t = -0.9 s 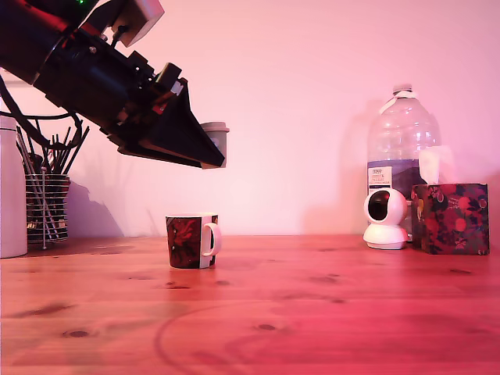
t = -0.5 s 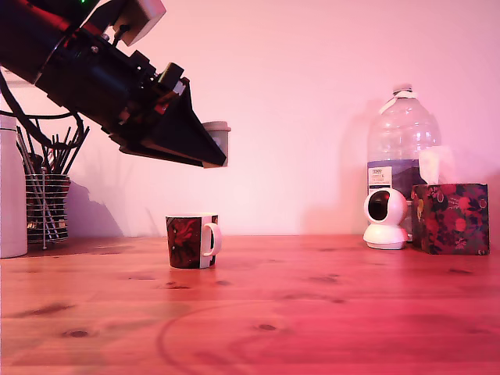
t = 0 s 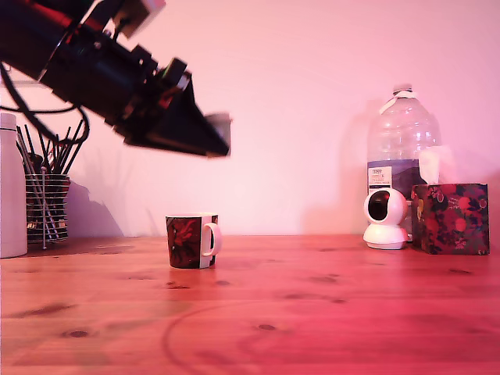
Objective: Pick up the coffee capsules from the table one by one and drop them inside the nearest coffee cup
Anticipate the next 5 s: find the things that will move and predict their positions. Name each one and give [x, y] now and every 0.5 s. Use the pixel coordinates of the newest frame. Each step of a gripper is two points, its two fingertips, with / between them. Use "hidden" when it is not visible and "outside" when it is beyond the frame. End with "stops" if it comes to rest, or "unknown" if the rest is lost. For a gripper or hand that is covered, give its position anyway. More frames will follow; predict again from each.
grey coffee capsule: [217, 135] [184, 126] [161, 140] [139, 155] [144, 166] [162, 163] [178, 169] [190, 186] [192, 193] hidden hidden
gripper: [213, 153]/[225, 151] [180, 141]/[191, 139] [140, 142]/[151, 141] [124, 145]/[136, 143] [141, 181]/[153, 179] [158, 187]/[169, 185] [173, 182]/[183, 180] [191, 194]/[201, 192] [186, 205]/[197, 203] [184, 206]/[198, 204] [176, 210]/[203, 207]

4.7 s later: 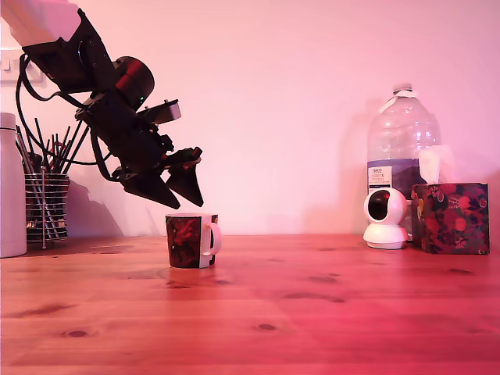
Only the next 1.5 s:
gripper: [180, 207]/[202, 204] [177, 215]/[195, 213] [175, 173]/[176, 173] [132, 140]/[132, 140]

